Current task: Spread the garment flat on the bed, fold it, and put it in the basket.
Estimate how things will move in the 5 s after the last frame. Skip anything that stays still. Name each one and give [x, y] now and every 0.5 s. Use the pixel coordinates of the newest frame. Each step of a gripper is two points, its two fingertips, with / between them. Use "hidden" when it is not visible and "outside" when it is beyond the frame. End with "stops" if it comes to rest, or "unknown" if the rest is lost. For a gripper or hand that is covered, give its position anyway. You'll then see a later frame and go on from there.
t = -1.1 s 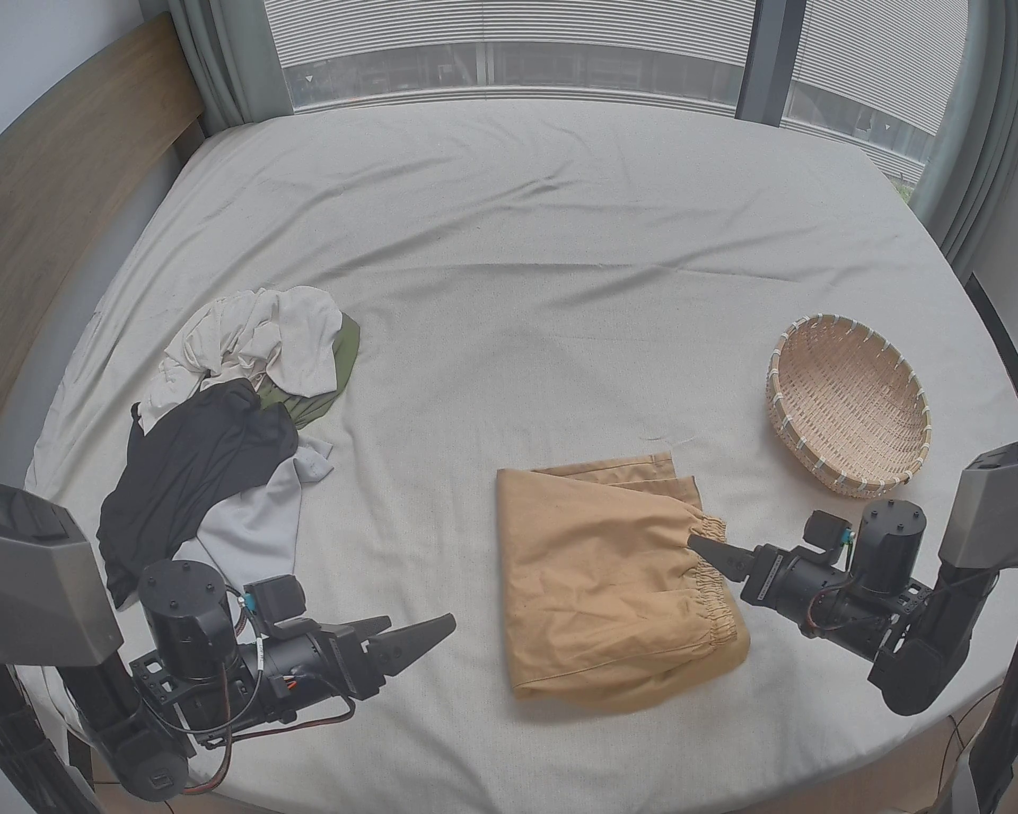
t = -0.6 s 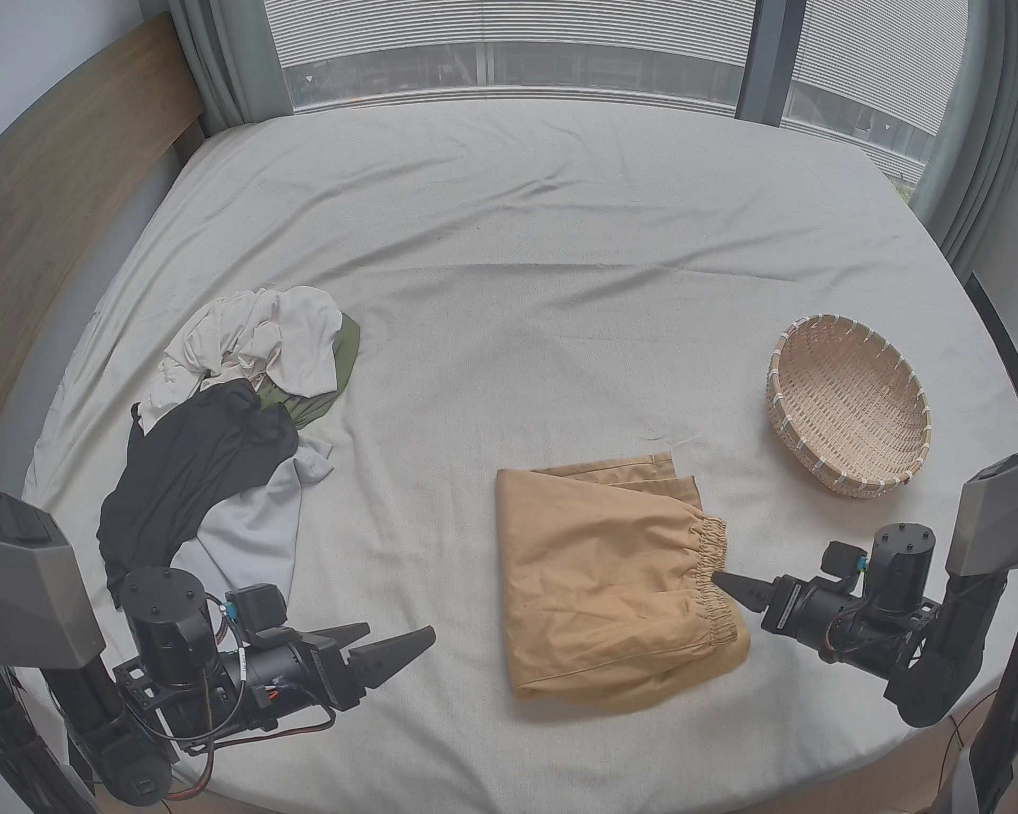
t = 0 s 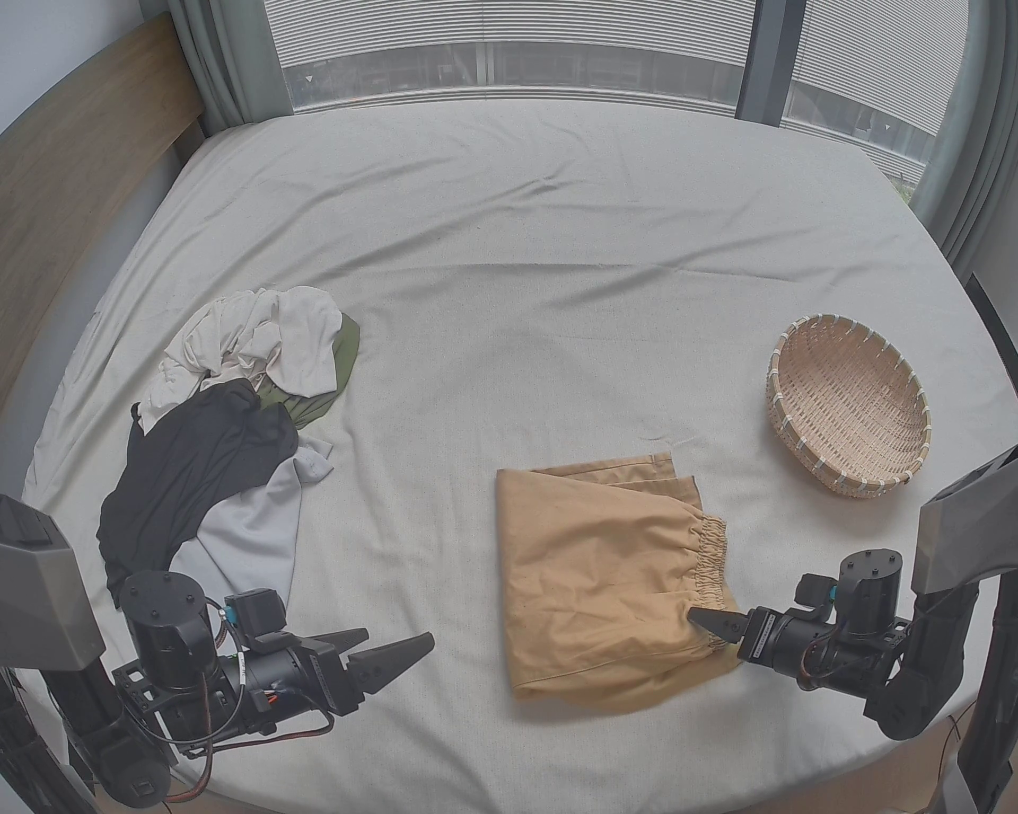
tan folded shorts: [614, 583] [613, 583] [611, 581] [607, 575] [603, 569] [607, 527] [618, 455] [688, 360] [781, 291] [841, 300] [848, 336]
robot's left gripper: [366, 631]/[429, 640] [366, 634]/[429, 643] [364, 635]/[427, 645] [359, 629]/[426, 647] [353, 616]/[422, 639] stops
robot's right gripper: [689, 611]/[737, 627] [661, 621]/[707, 638] [672, 625]/[683, 628] [659, 620]/[667, 622] [648, 555]/[655, 554] [657, 501]/[663, 501] [666, 406]/[671, 408] [747, 304]/[752, 309] [837, 237]/[841, 243] [886, 269]/[892, 274] [879, 324]/[896, 336]

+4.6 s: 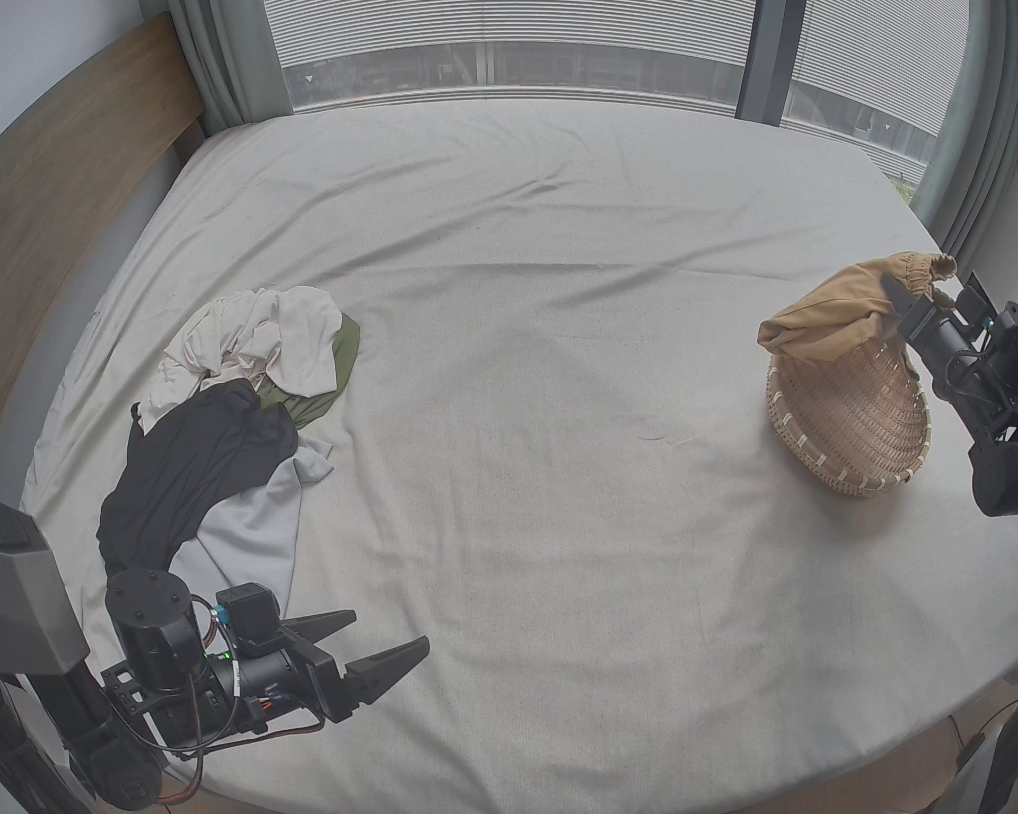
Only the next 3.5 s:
tan folded shorts: [851, 305] [847, 344] [843, 382] [838, 395] stops
robot's left gripper: [354, 614]/[425, 643] [354, 614]/[424, 643] [356, 615]/[426, 645] [358, 613]/[429, 645] [326, 561]/[401, 603] [222, 604]/[282, 662] [132, 692]/[183, 757] [83, 689]/[144, 749]
robot's right gripper: [889, 281]/[894, 286] [872, 327]/[901, 349] [867, 375]/[905, 397] [832, 384]/[873, 393] [782, 567]/[819, 517] [865, 700]/[891, 623] [930, 707]/[963, 640] [959, 674]/[1010, 639]

